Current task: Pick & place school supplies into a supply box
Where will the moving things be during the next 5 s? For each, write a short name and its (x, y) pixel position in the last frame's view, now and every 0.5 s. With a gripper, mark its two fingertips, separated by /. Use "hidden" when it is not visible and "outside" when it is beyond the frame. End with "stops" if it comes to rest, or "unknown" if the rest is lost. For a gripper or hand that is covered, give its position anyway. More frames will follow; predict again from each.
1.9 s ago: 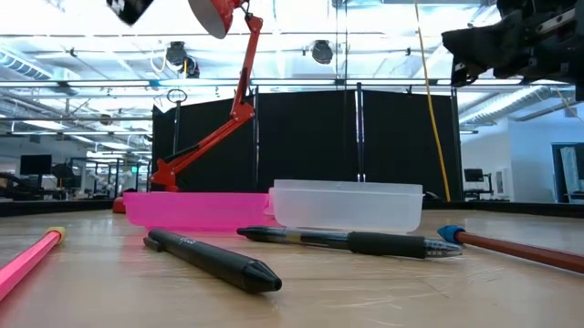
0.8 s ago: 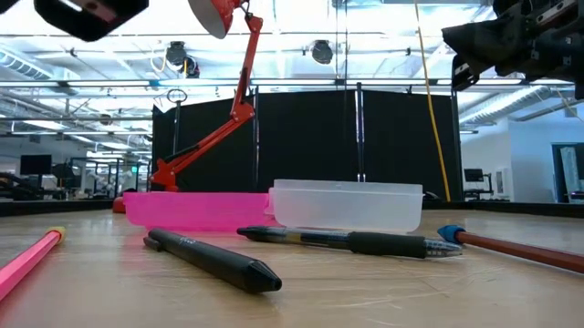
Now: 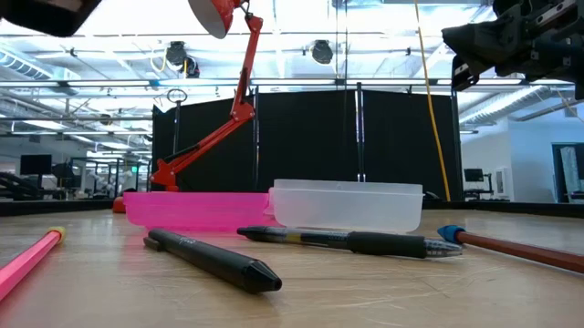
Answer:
dark pen: hidden hidden hidden hidden hidden hidden (205, 110) (339, 130) (388, 181) hidden hidden
robot's left gripper: outside outside outside outside outside outside (221, 95)/(216, 96) (330, 96)/(328, 97) (339, 104)/(339, 104) (260, 80)/(260, 80) (189, 50)/(189, 50)
robot's right gripper: (442, 14)/(442, 14) (440, 19)/(440, 19) (440, 21)/(440, 21) (440, 20)/(440, 20) (440, 20)/(440, 20) (440, 21)/(440, 21) (440, 19)/(440, 19) (439, 31)/(439, 31) (440, 42)/(440, 42) (440, 44)/(440, 44) (427, 80)/(427, 80)

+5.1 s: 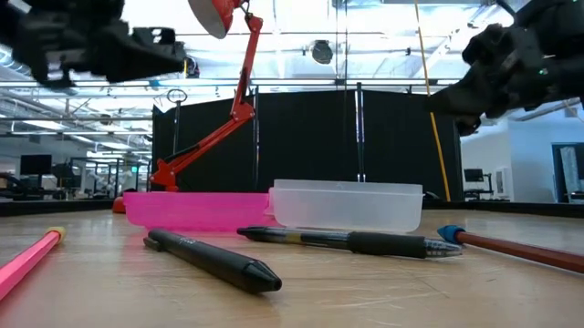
dark pen: hidden hidden hidden hidden hidden hidden hidden (349, 175) (327, 173) hidden hidden
robot's left gripper: (179, 62)/(179, 62) (172, 97)/(172, 97) (165, 121)/(165, 121) (170, 128)/(168, 129) stops
robot's right gripper: (420, 88)/(420, 88) (392, 89)/(392, 89) (330, 100)/(330, 100) (328, 167)/(342, 169) (342, 182)/(359, 183) (354, 216)/(370, 216) (356, 215)/(360, 215) (349, 172)/(352, 173) (317, 170)/(322, 172) (315, 200)/(330, 210) (312, 133)/(328, 147)

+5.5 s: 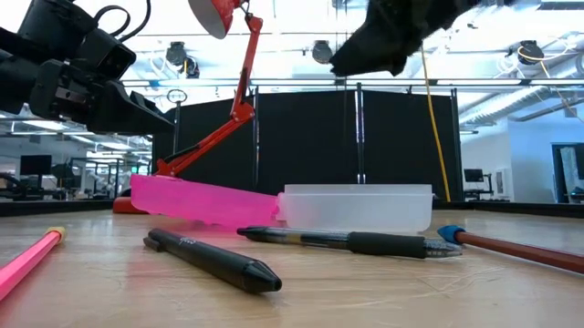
robot's left gripper: (173, 125)/(170, 124) (177, 133)/(175, 132) (186, 114)/(185, 113) (181, 119)/(180, 118) (155, 99)/(150, 98) (16, 153)/outside (79, 148)/(24, 157) (122, 137)/(61, 147) (95, 187)/(33, 198) (92, 219)/(32, 235) (71, 252)/outside
robot's right gripper: (325, 49)/(329, 59) (368, 99)/(368, 99) (387, 70)/(387, 70) (431, 47)/(431, 47) (437, 36)/(437, 36) (437, 37)/(437, 37) (437, 37)/(437, 37) (437, 37)/(437, 37) (437, 37)/(437, 37) (437, 37)/(437, 37) (436, 44)/(436, 44)

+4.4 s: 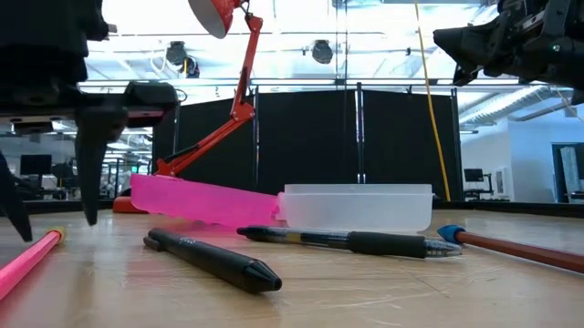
pink pencil with yellow eraser: (25, 263) (25, 263) (14, 255) (9, 232) (112, 134) (261, 107) hidden hidden hidden hidden hidden
robot's left gripper: (90, 217)/(31, 232) (76, 232)/(4, 247) (54, 272)/(2, 281) (26, 254)/(12, 256) (111, 138)/(108, 138) (282, 89)/(280, 90) (314, 168)/(312, 169) (313, 184)/(312, 184) (316, 178)/(314, 179) (246, 67)/(246, 67) (187, 93)/(186, 93)
robot's right gripper: (437, 37)/(437, 37) (436, 40)/(436, 40) (436, 43)/(436, 43) (436, 44)/(436, 44) (435, 47)/(435, 47) (435, 50)/(435, 50) (434, 51)/(434, 51) (435, 42)/(435, 42) (437, 30)/(437, 30) (437, 30)/(437, 30) (426, 56)/(426, 56)

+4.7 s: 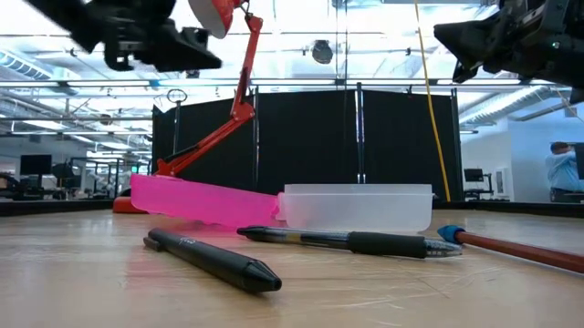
robot's left gripper: (220, 62)/(220, 62) (172, 74)/(172, 74) (139, 52)/(139, 52) (153, 57)/(152, 56) (156, 76)/(153, 76) (154, 91)/(153, 91) (156, 78)/(154, 77) (156, 79)/(154, 78) (156, 79)/(154, 78) (156, 86)/(153, 85) (155, 91)/(152, 89)
robot's right gripper: (437, 31)/(437, 31) (425, 59)/(425, 59) (424, 72)/(424, 72) (405, 41)/(405, 41) (367, 24)/(367, 24) (463, 137)/(463, 137) (428, 163)/(449, 166) (435, 220)/(484, 227) (473, 245)/(501, 246) (510, 250)/(515, 249) (477, 246)/(482, 247)

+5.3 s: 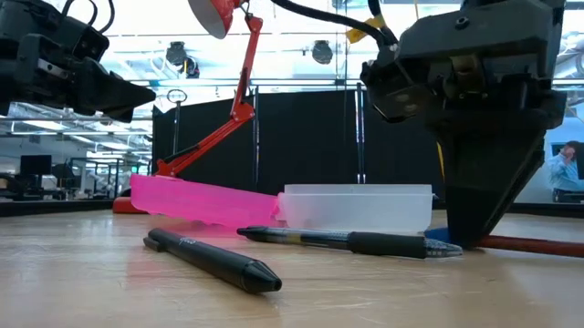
red pencil with blue eraser: (516, 244) (516, 243) (516, 243) (470, 57) (324, 115) (332, 173) hidden hidden hidden hidden hidden
robot's left gripper: (154, 95)/(151, 94) (154, 96)/(151, 95) (155, 96)/(152, 94) (155, 96)/(152, 94) (155, 93)/(152, 92) (160, 104)/(158, 104) (160, 102)/(158, 101) (160, 102)/(158, 101) (160, 102)/(158, 101) (160, 105)/(158, 104) (163, 60)/(161, 59)
robot's right gripper: (460, 238)/(469, 242) (458, 237)/(465, 240) (450, 225)/(452, 225) (341, 52)/(342, 53) (289, 89)/(290, 90) (305, 160)/(306, 161) (316, 177)/(318, 178) (317, 182)/(329, 190) (284, 114)/(298, 132) (323, 47)/(327, 61) (366, 87)/(365, 88)

